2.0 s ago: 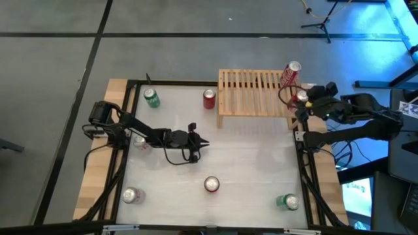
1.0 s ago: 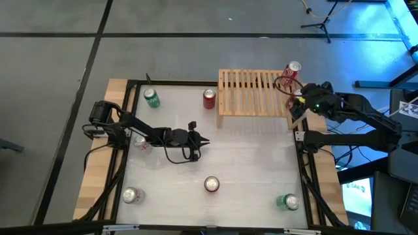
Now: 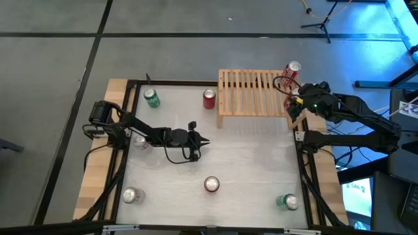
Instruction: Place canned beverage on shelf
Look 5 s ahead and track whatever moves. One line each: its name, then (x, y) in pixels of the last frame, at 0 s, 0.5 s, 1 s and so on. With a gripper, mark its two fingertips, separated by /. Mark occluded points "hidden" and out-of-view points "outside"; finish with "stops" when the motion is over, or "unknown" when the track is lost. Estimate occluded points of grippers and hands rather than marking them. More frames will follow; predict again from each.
robot's left gripper: (210, 141)/(210, 143) (210, 142)/(210, 144) (210, 142)/(210, 144) (211, 138)/(211, 141) (207, 117)/(210, 127) (205, 97)/(209, 107) (203, 91)/(207, 99) (212, 122)/(212, 132) (205, 158)/(205, 169) (199, 185)/(199, 197) (203, 182)/(205, 194)
robot's right gripper: (288, 97)/(301, 88) (288, 97)/(300, 87) (289, 93)/(301, 83) (259, 113)/(263, 100) (259, 119)/(263, 104) (249, 144)/(251, 129) (241, 156)/(243, 141) (241, 156)/(242, 141) (237, 164)/(237, 148) (229, 189)/(225, 173) (218, 191)/(216, 175)

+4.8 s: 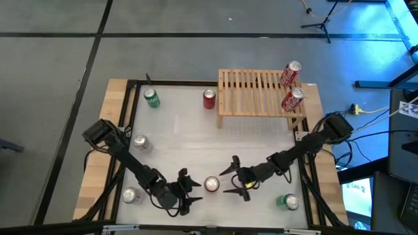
red soda can: (212, 184) (212, 181) (213, 178) (213, 179) (214, 179) (215, 180) (217, 178) stops
robot's left gripper: (202, 186)/(203, 198) (205, 176)/(207, 187) (206, 173)/(209, 184) (206, 174)/(209, 185) (205, 172)/(208, 183) (204, 171)/(207, 182) (205, 173)/(208, 184) (209, 175)/(211, 186) (209, 169)/(212, 180) stops
robot's right gripper: (222, 191)/(219, 175) (216, 191)/(214, 175) (214, 187)/(213, 172) (214, 187)/(213, 172) (214, 188)/(213, 173) (218, 190)/(216, 175) (220, 182)/(220, 166) (227, 184)/(226, 169) (223, 187)/(222, 172) (225, 187)/(224, 171) (219, 186)/(218, 167)

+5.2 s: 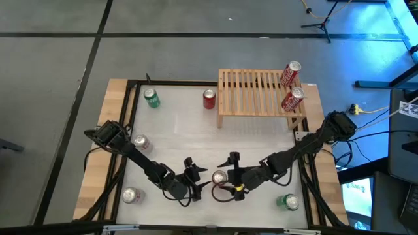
red soda can: (219, 178) (219, 178) (221, 176) (234, 163) (254, 115) (268, 85) (273, 79) stops
robot's left gripper: (209, 170)/(212, 181) (209, 170)/(212, 181) (209, 170)/(212, 181) (209, 171)/(211, 182) (209, 171)/(211, 182) (209, 172)/(211, 183) (211, 172)/(212, 183) (212, 169)/(212, 180) (212, 169)/(212, 180) (213, 169)/(213, 180) (209, 133)/(212, 144)
robot's right gripper: (219, 186)/(217, 167) (217, 185)/(215, 169) (217, 185)/(216, 172) (232, 166)/(231, 152) (255, 106)/(260, 92) (265, 84)/(271, 72) (268, 77)/(275, 67) (268, 79)/(275, 70) (268, 79)/(278, 67) (267, 79)/(276, 67) (251, 117)/(254, 101)

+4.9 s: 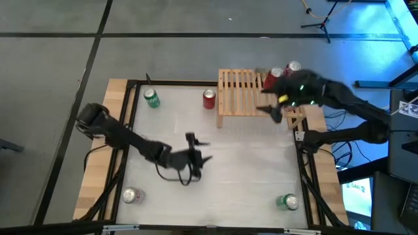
red soda can: (209, 99) (209, 99) (209, 99) (209, 99) (209, 99) (209, 99) (208, 102) (207, 106) (207, 126) (216, 152) (222, 169)
robot's left gripper: (211, 143)/(213, 155) (207, 103)/(210, 114) (209, 92)/(211, 102) (206, 87)/(210, 99) (207, 84)/(212, 99) (209, 85)/(212, 98) (210, 90)/(213, 103) (210, 95)/(211, 104) (210, 118)/(209, 129) (223, 148)/(219, 160) (228, 162)/(223, 174)
robot's right gripper: (256, 107)/(260, 92) (235, 146)/(235, 129) (231, 161)/(231, 144) (231, 158)/(231, 141) (230, 159)/(231, 142) (229, 158)/(230, 141) (229, 158)/(230, 141) (229, 158)/(230, 141) (229, 154)/(230, 137) (234, 168)/(233, 152) (240, 179)/(237, 162)

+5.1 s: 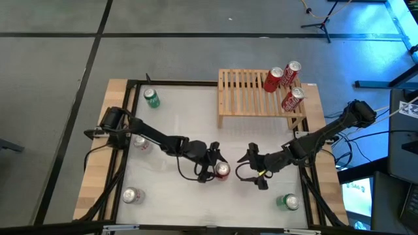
red soda can: (222, 171) (222, 174) (222, 174) (222, 174) (222, 174) (229, 164) (247, 139) (265, 114) (275, 99) stops
robot's left gripper: (227, 164)/(223, 177) (227, 165)/(222, 181) (219, 163)/(213, 179) stops
robot's right gripper: (240, 180)/(237, 163) (241, 180)/(237, 164) (234, 180)/(231, 163) (222, 178)/(221, 161) (220, 181)/(219, 165) (221, 178)/(220, 165) (241, 153)/(242, 139) (264, 113)/(270, 100) (273, 99)/(279, 87) (269, 98)/(274, 88) (269, 99)/(274, 89)

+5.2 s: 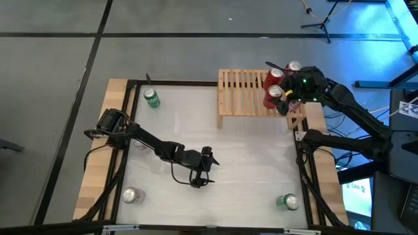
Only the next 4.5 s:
green soda can: (152, 98) (152, 98) (152, 98) (152, 98) (152, 98) (152, 98) (152, 98) (153, 98) (159, 104) (182, 128)
robot's left gripper: (220, 165)/(215, 181) (220, 165)/(215, 181) (219, 167)/(215, 183) (203, 139)/(205, 155) (180, 102)/(190, 114) (153, 83)/(167, 91) (144, 86)/(158, 92) (145, 92)/(158, 98) (154, 98)/(163, 103) (176, 120)/(183, 127)
robot's right gripper: (269, 99)/(276, 87) (272, 94)/(281, 79) (261, 112)/(264, 96) (254, 132)/(256, 114) (249, 162)/(244, 141) (245, 169)/(241, 149) stops

